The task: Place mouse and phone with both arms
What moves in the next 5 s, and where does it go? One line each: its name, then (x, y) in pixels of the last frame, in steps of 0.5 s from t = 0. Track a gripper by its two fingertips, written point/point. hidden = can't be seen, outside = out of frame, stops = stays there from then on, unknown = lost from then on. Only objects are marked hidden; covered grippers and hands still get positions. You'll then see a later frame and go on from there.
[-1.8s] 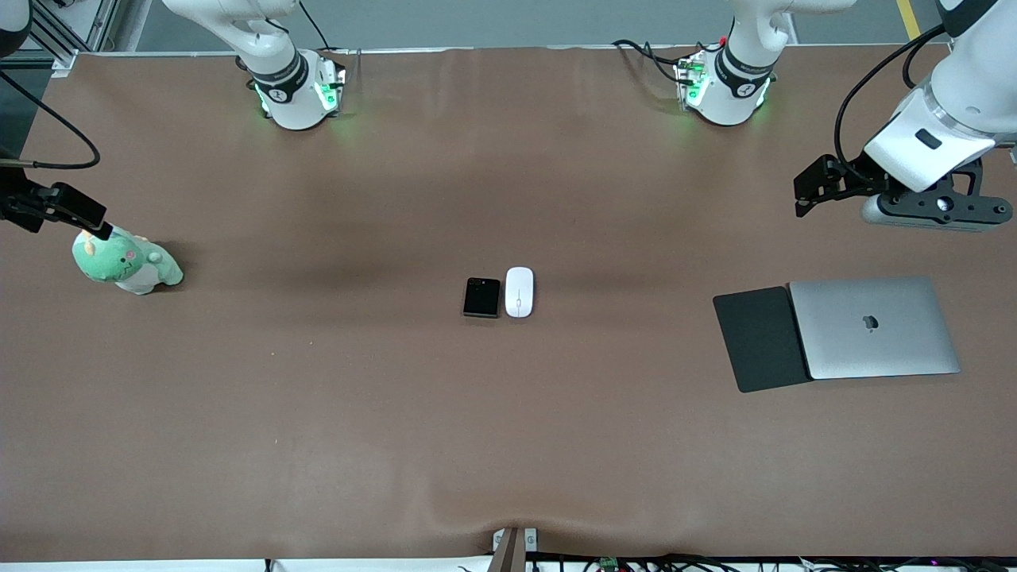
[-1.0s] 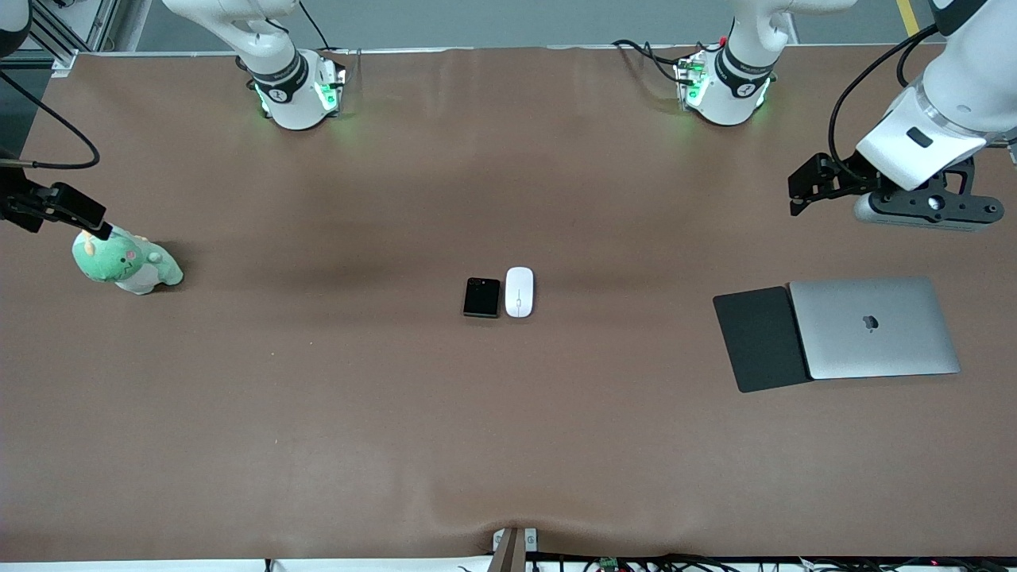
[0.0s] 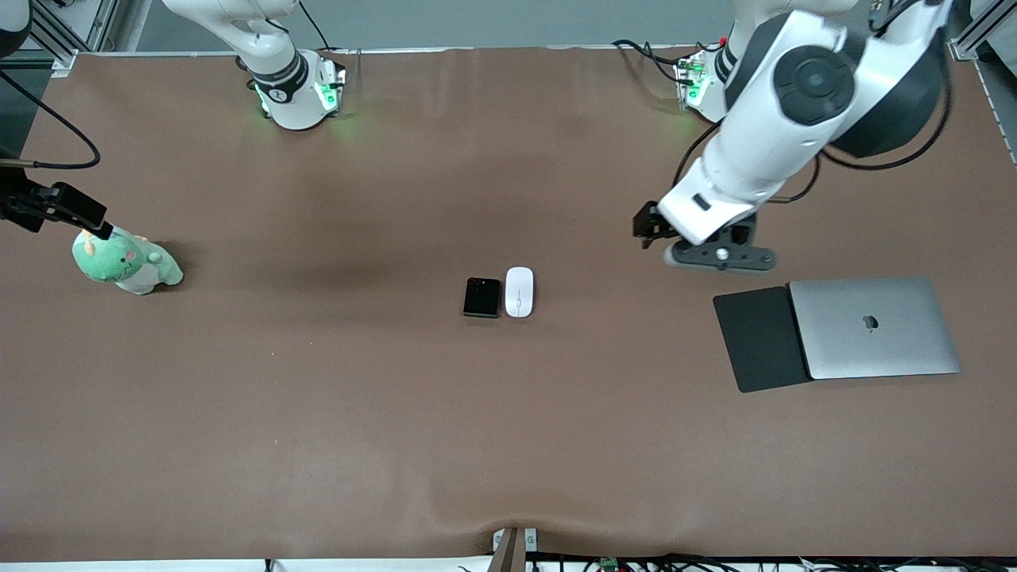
robot's left gripper: (645, 245)/(701, 250) (575, 269)/(626, 270) (533, 283)/(578, 282) (514, 290)/(557, 289) (505, 297)/(546, 297) (501, 297)/(541, 297) (499, 296)/(539, 297) (502, 299)/(542, 299) (504, 299)/(539, 298) (509, 299)/(535, 298) (536, 316)/(562, 312)
robot's right gripper: (44, 227)/(108, 234) (44, 226)/(108, 233) (42, 225)/(107, 232) (41, 226)/(105, 232) (40, 227)/(104, 233) (39, 227)/(104, 233) (41, 228)/(105, 234) (42, 229)/(107, 235) (42, 230)/(107, 235) (45, 230)/(110, 235) (82, 235)/(147, 236)

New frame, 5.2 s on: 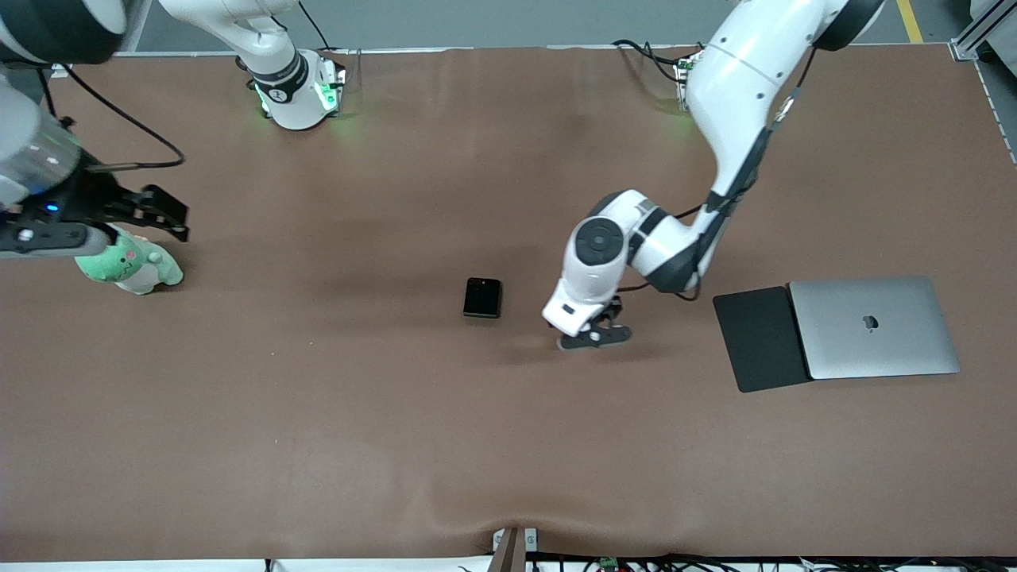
white computer mouse: hidden hidden (715, 343) (747, 345) stops
small black phone: (481, 297) (481, 297) (481, 297) (481, 297) (481, 297) (481, 297) (481, 297) (481, 297) (481, 297) (448, 303) (415, 308)
robot's left gripper: (564, 326)/(590, 322) (639, 347)/(667, 343) (705, 359)/(733, 356) (742, 360)/(770, 357) (742, 359)/(769, 355) (739, 356)/(766, 352) (741, 354)/(771, 350) (752, 358)/(795, 355) (747, 350)/(797, 351) (749, 324)/(805, 327) (746, 290)/(806, 294)
robot's right gripper: (119, 239)/(183, 236) (252, 258)/(311, 252) (376, 283)/(427, 277) (445, 301)/(489, 296) (463, 299)/(504, 295) (461, 299)/(501, 297) (465, 301)/(505, 299) (464, 302)/(504, 301) (466, 303)/(500, 302) (464, 304)/(497, 304) (416, 302)/(454, 306)

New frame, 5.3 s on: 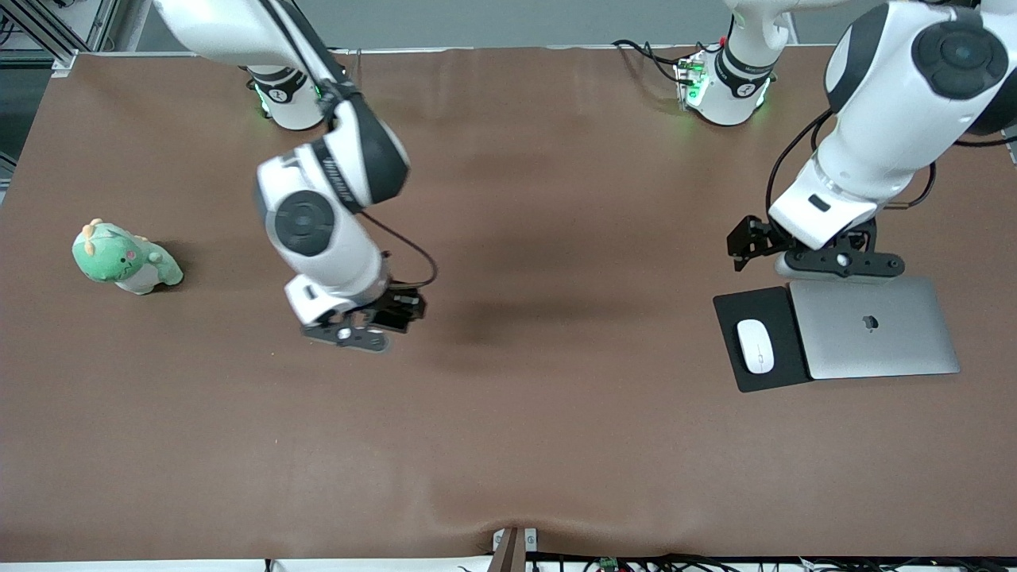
small black phone: (396, 311) (285, 322) (219, 322) (198, 316) (194, 307) (191, 297) (197, 293) (207, 288) (210, 287) stops
robot's left gripper: (740, 266)/(802, 271) (756, 239)/(820, 243) (775, 225)/(842, 229) (787, 223)/(855, 229) (776, 222)/(842, 228) (769, 222)/(833, 228) (776, 225)/(841, 230) stops
robot's right gripper: (368, 307)/(408, 315) (255, 325)/(298, 330) (200, 323)/(240, 327) (172, 316)/(211, 318) (184, 308)/(221, 308) (174, 301)/(209, 301) (180, 299)/(213, 297) (190, 292)/(223, 289) stops

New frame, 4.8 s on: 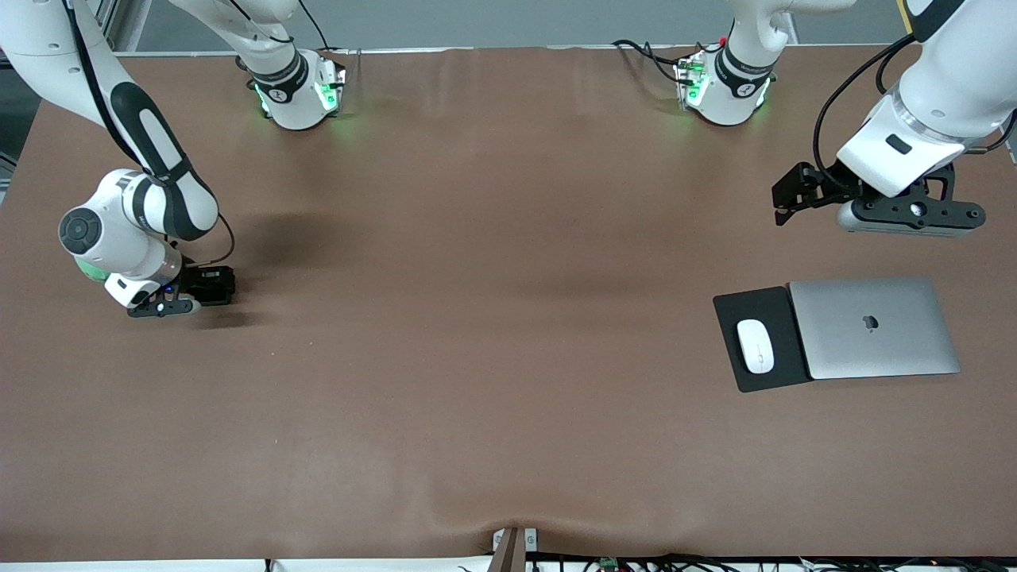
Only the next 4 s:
robot's right gripper: (197, 292)/(229, 288) (192, 291)/(231, 287) (173, 296)/(214, 291) (156, 298)/(203, 297) (176, 288)/(226, 292) (119, 275)/(177, 281) (63, 224)/(126, 232) (19, 213)/(85, 218) (34, 226)/(97, 229)

